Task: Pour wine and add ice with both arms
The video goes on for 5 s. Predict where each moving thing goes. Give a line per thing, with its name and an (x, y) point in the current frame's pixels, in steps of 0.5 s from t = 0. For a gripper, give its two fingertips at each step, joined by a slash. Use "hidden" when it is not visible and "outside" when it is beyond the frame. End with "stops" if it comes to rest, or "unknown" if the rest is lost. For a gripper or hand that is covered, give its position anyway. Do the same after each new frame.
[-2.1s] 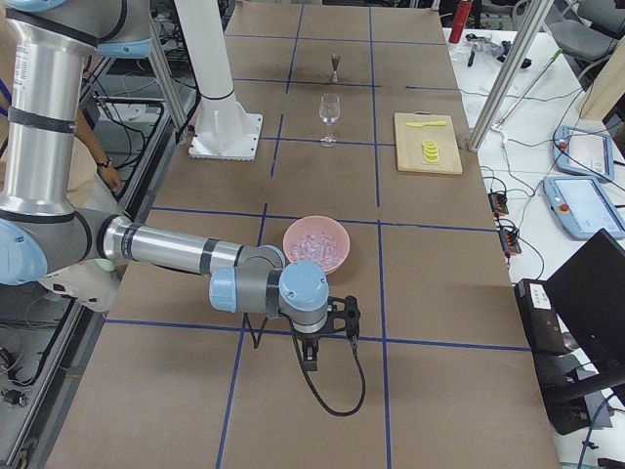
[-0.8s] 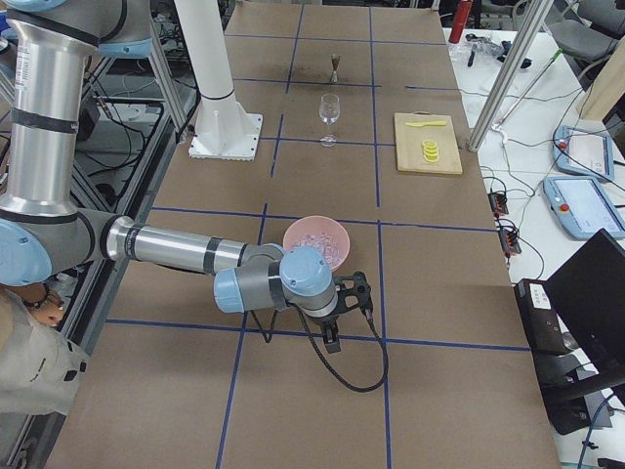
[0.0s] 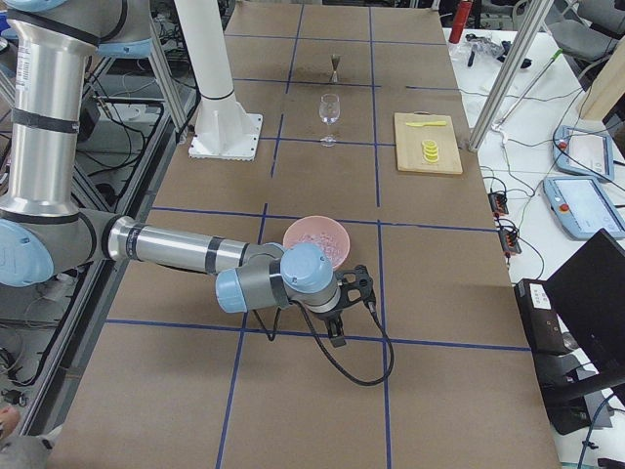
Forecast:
robot's left gripper: outside outside/(364, 6) (367, 12)/(358, 20) (355, 29)/(349, 39) (345, 46)/(340, 55) (343, 53)/(339, 63) (343, 62)/(339, 71) (343, 66)/(340, 75) stops

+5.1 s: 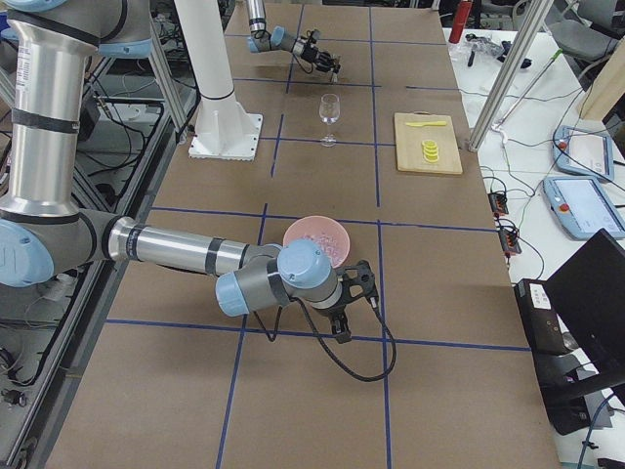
steel jigger: (335, 68) (335, 67) (334, 63) (334, 62) (335, 68) (336, 76) (335, 80) stops
robot's left gripper: (342, 69)/(340, 74) (342, 70)/(341, 72) (342, 66)/(341, 69) (341, 66)/(339, 69) (342, 73)/(339, 76) (344, 81)/(342, 85) (345, 89)/(342, 93) (345, 90)/(342, 95) (345, 89)/(343, 94) (347, 86)/(344, 91) (348, 83)/(346, 88)

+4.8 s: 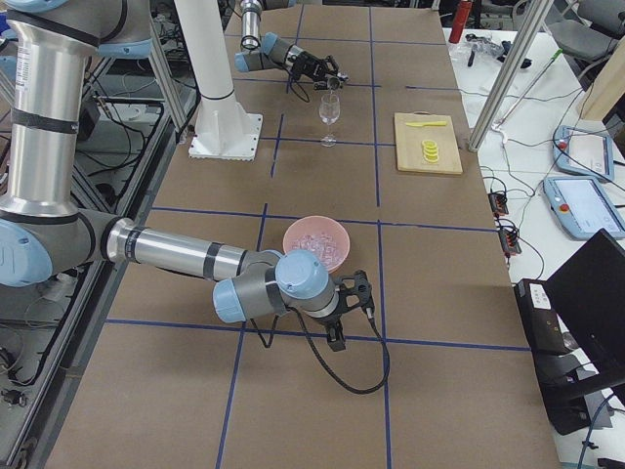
steel jigger: (333, 81) (333, 81) (333, 80) (333, 76) (333, 67) (333, 57) (334, 50) (336, 45) (338, 41) (338, 48) (339, 55)
robot's left gripper: (348, 84)/(345, 89) (348, 82)/(347, 86) (349, 79)/(347, 84) (348, 76)/(347, 81) (349, 69)/(347, 74) (346, 70)/(343, 75) (339, 48)/(336, 52) (339, 49)/(336, 52) (344, 47)/(343, 49) (346, 51)/(345, 53) (346, 60)/(345, 62)

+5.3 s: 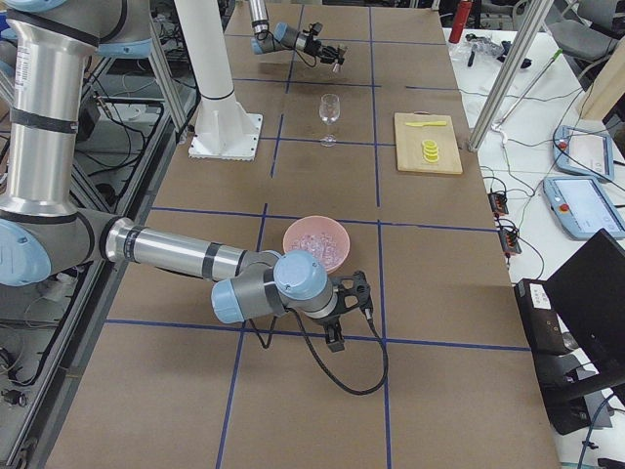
steel jigger: (339, 59) (337, 63) (335, 67) stops
robot's left gripper: (346, 63)/(345, 65) (344, 68)/(343, 70) (342, 71)/(341, 73) (341, 72)/(340, 75) (340, 73)/(338, 76) (340, 72)/(337, 76) (341, 63)/(338, 71) (342, 54)/(339, 62) (346, 51)/(340, 60) (364, 42)/(356, 53) (385, 18)/(377, 33)

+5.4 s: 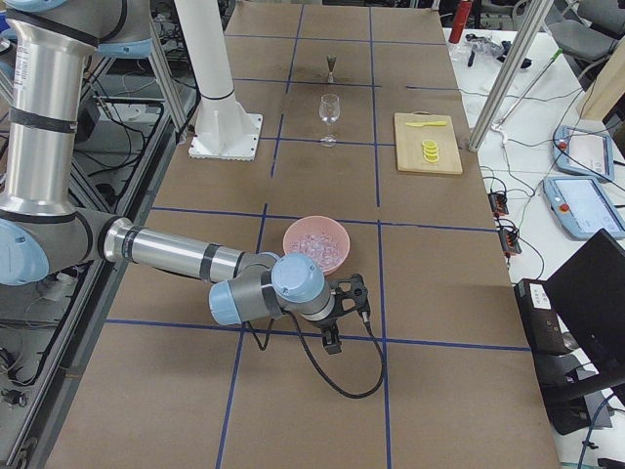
clear ice cube: (312, 253) (312, 253) hidden hidden (312, 253) (312, 253) (312, 252) (311, 250) (311, 248) (319, 196) (328, 143)
robot's left gripper: outside/(386, 3) outside outside stops
robot's right gripper: (330, 307)/(337, 343) (330, 307)/(336, 343) (332, 300)/(339, 335) (336, 257)/(341, 288) (328, 233)/(329, 261) (320, 230)/(321, 254) (316, 236)/(317, 253) (314, 239)/(315, 253) (316, 239)/(316, 246) (327, 200)/(327, 207) (341, 132)/(341, 137)

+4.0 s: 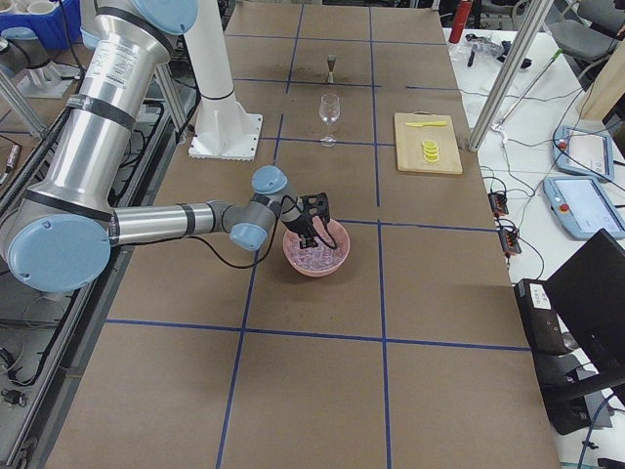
clear ice cube: (311, 248) (319, 195) (328, 141) (334, 99) (331, 97) (330, 97) (329, 99) (329, 107) (329, 115) stops
robot's right gripper: (316, 239)/(316, 246) (328, 198)/(328, 205) (341, 130)/(341, 135) (337, 94)/(336, 99) (333, 94)/(333, 98) (331, 93)/(331, 97) (331, 92)/(331, 97) (331, 89)/(331, 100) (335, 88)/(335, 104) (362, 121)/(367, 137) (376, 185)/(389, 206)

